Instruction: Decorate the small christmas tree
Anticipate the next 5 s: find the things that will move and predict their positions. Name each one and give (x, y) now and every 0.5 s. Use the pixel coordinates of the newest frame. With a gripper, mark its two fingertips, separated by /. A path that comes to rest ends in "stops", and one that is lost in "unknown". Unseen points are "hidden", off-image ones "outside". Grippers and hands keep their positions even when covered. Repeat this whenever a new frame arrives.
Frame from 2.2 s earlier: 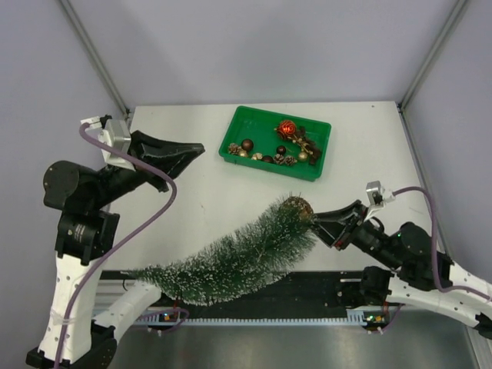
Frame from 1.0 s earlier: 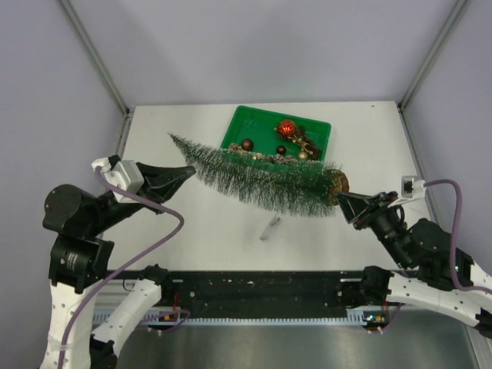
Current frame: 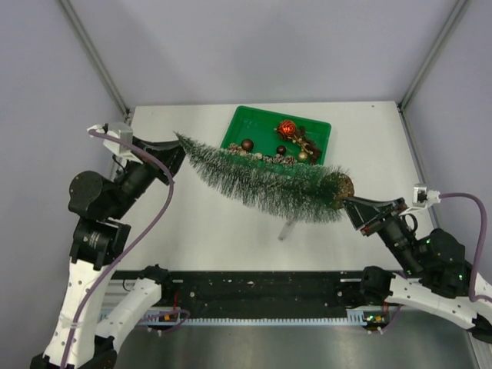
small frosted christmas tree: (271, 184) (265, 194) (256, 205) (247, 207) (239, 209) (232, 207) (229, 202) (233, 199) (239, 193) (236, 190) (224, 189)
clear battery box: (287, 229) (274, 233) hidden hidden hidden (221, 240) stops
robot's left gripper: (190, 140)/(190, 140) (207, 149)/(207, 149) (208, 170)/(208, 170) (206, 189)/(207, 193) (169, 173)/(197, 189) (167, 188)/(193, 206) (171, 202)/(194, 222) (183, 185)/(208, 195) (208, 178)/(221, 184) (218, 183)/(218, 183) (211, 186)/(211, 186)
robot's right gripper: (343, 196)/(346, 195) (357, 191)/(361, 190) (322, 205)/(327, 204) (278, 220)/(282, 219) (275, 223)/(279, 223) (276, 221)/(280, 222) (278, 217)/(281, 219) (278, 220)/(280, 221) (277, 221)/(279, 223) (278, 222)/(284, 225) (296, 203)/(305, 207)

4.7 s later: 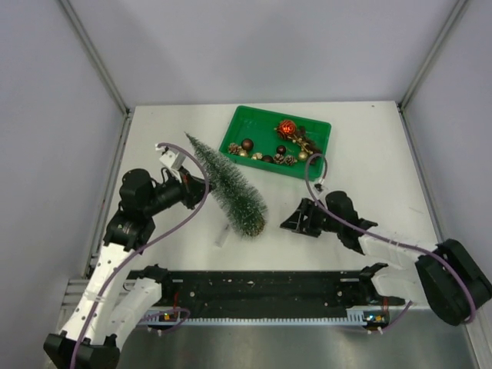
small frosted christmas tree: (232, 190) (218, 188) (215, 184) (215, 185) (216, 187) (216, 188) (215, 188) (215, 188) (214, 188) (216, 188) (219, 190)
green plastic tray: (275, 143) (275, 143) (275, 143) (288, 156) (300, 169) (309, 178) stops
copper brown bauble: (247, 145) (247, 145) (247, 145) (259, 156) (272, 168) (281, 177) (284, 175) hidden hidden hidden (239, 152)
frosted pine cone: (234, 148) (234, 148) (234, 148) (244, 158) (255, 168) (262, 175) stops
dark brown bauble: (268, 160) (268, 160) (268, 160) (277, 173) (287, 185) (294, 194) stops
robot's left gripper: (215, 184)/(215, 185) (204, 187)/(204, 187) (198, 182)/(199, 182) (199, 184)/(199, 184) (200, 187)/(200, 187) (202, 188)/(203, 188) (202, 189)/(202, 189) (200, 188)/(201, 188) (200, 188)/(201, 189) (200, 190)/(200, 190) (206, 191)/(206, 191)
robot's right gripper: (282, 225)/(291, 228) (308, 175)/(320, 180) (315, 166)/(328, 171) (324, 174)/(328, 176) (346, 211)/(347, 211) (334, 182)/(344, 189) (282, 181)/(295, 184) (282, 177)/(295, 179) (284, 171)/(293, 172) (273, 156)/(282, 156) (245, 153)/(250, 149)

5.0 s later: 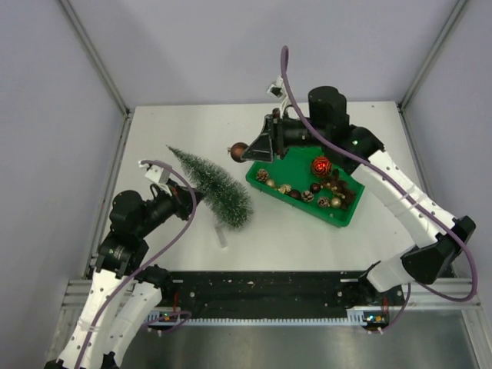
copper brown bauble: (239, 152) (232, 159) (226, 165) (222, 170) (226, 174) (230, 177) (230, 173) (228, 165) (237, 170) (247, 203) (257, 238)
robot's right gripper: (242, 156)/(246, 151) (227, 173)/(231, 167) (224, 174)/(227, 168) (225, 172)/(229, 166) (240, 177)/(245, 170) (236, 183)/(240, 177) (233, 173)/(236, 165) (231, 168)/(235, 161) (238, 173)/(245, 166) (242, 171)/(251, 160) (256, 170)/(269, 164)

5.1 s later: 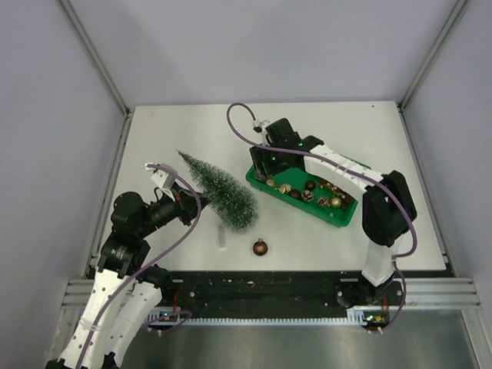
copper brown bauble: (260, 248) (260, 231) (264, 227) (268, 224) (265, 224) stops
frosted pine cone: (262, 175) (261, 175) (266, 164) (272, 152) (248, 172) (229, 164) (226, 165) (233, 173) (234, 178) (225, 183) (223, 184)
robot's right gripper: (256, 176)/(270, 170) (258, 174)/(271, 169) (262, 173)/(267, 171) (267, 148)/(273, 145) (242, 176)/(246, 172) (221, 164)/(226, 160) (220, 163)/(225, 160) (227, 171)/(232, 168) (230, 175)/(234, 172) (220, 181)/(224, 178) (216, 184)/(222, 179)

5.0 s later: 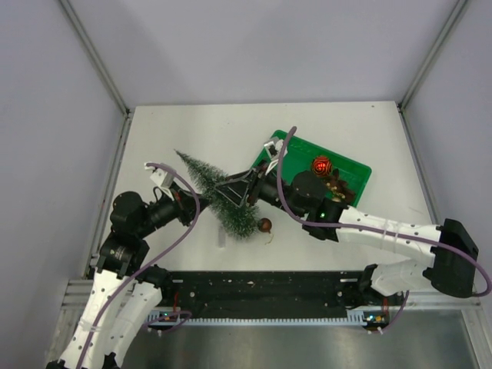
frosted pine cone: (223, 184) (222, 184) (275, 253) (305, 265) (322, 273) stops
dark brown bauble: hidden hidden hidden hidden hidden (294, 194) (293, 194) (287, 181) (278, 161) (241, 182) (221, 173)
robot's right gripper: (216, 185)/(222, 179) (214, 182)/(223, 176) (236, 173)/(248, 166) (294, 174)/(309, 176) (290, 187)/(306, 189) (286, 191)/(301, 192) (286, 191)/(297, 191) (288, 187)/(297, 187) (275, 154)/(284, 153) (240, 177)/(247, 173) (220, 168)/(227, 165)

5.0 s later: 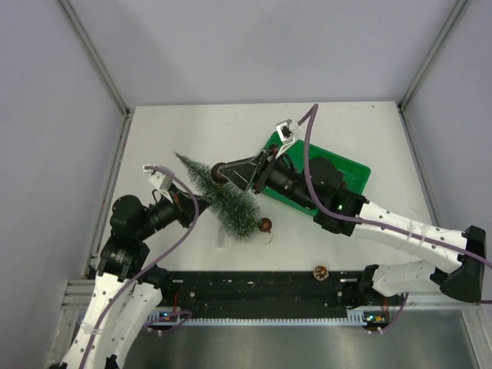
dark brown bauble: (221, 173) (223, 172) (226, 172) (231, 173) (238, 176) (236, 181) (231, 181) (223, 180) (226, 182) (234, 187) (235, 188)
robot's right gripper: (220, 168)/(226, 165) (223, 170)/(230, 167) (227, 168)/(234, 164) (227, 168)/(235, 165) (238, 172)/(245, 169) (236, 177)/(242, 174) (231, 176)/(237, 173) (222, 175)/(228, 171) (223, 179)/(231, 176) (232, 182)/(241, 180) (231, 185)/(243, 181)

